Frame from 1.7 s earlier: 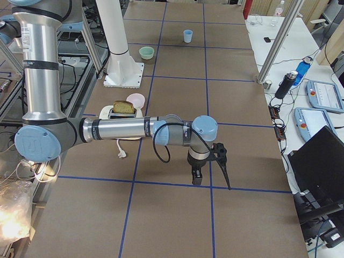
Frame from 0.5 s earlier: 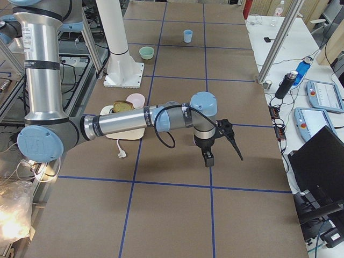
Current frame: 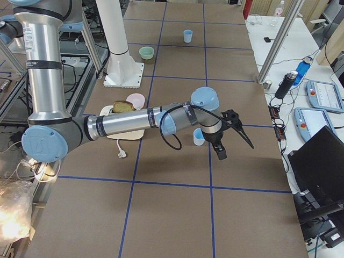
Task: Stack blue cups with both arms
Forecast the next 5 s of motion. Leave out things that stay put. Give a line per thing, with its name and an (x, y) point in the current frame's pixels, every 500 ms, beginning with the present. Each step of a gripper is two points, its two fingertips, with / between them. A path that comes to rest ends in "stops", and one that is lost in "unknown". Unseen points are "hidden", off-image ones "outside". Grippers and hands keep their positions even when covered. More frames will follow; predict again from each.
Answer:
light blue cup: (188, 36) (188, 36) (188, 36) (188, 36) (188, 36) (190, 39) (193, 43) (196, 48) (190, 63) (186, 69) (184, 71)
robot's left gripper: outside outside/(205, 4) (198, 19)/(196, 23) (191, 29)/(189, 33) (190, 33)/(188, 36) (189, 33)/(189, 33) (194, 35)/(194, 35) (195, 49)/(195, 50) (190, 63)/(190, 63) (185, 67)/(185, 67) (182, 69)/(182, 69)
robot's right gripper: (213, 142)/(221, 158) (215, 133)/(222, 149) (214, 132)/(220, 148) (214, 133)/(219, 149) stops

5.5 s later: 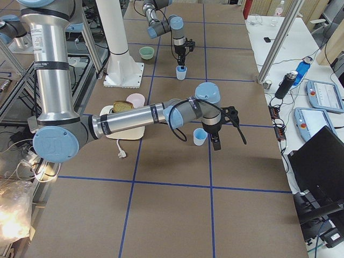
light blue cup: (200, 137) (200, 137) (200, 137) (200, 137) (200, 137) (200, 137) (200, 137) (200, 137) (200, 137) (200, 120) (197, 95)
robot's left gripper: (182, 69)/(182, 70) (184, 64)/(182, 67) (194, 41)/(191, 48) (205, 15)/(202, 21) outside/(202, 1) outside outside stops
robot's right gripper: (212, 133)/(217, 149) (212, 133)/(217, 148) (211, 128)/(216, 144) (206, 114)/(210, 128) (204, 113)/(208, 127) (201, 122)/(206, 136) (203, 130)/(208, 143) (202, 135)/(207, 145) (203, 140)/(204, 140) (207, 125)/(207, 125) (208, 87)/(209, 88)

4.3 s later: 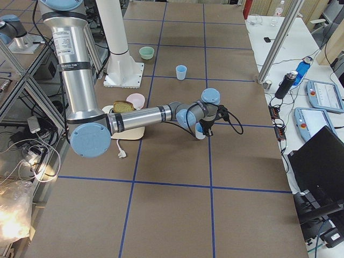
light blue cup: (201, 131) (198, 106) (196, 81) (193, 58) (186, 62) (183, 64) (181, 66) (179, 67) (181, 70) stops
robot's right gripper: (204, 134)/(205, 134) (210, 104)/(210, 104) (205, 70)/(205, 70) (192, 60)/(192, 60) (184, 65)/(184, 65) (181, 66)/(181, 66) (180, 66)/(180, 67) (178, 68)/(178, 69) (180, 66)/(180, 69) (193, 61)/(192, 71) (212, 78)/(215, 88)

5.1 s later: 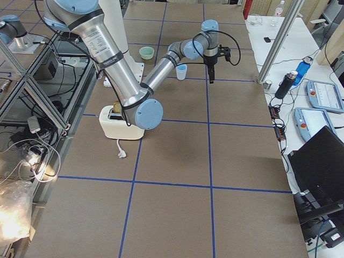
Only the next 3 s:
robot's right gripper: (215, 83)/(218, 94) (214, 128)/(219, 142) (193, 162)/(195, 179) (189, 167)/(190, 185) (191, 167)/(192, 185) stops

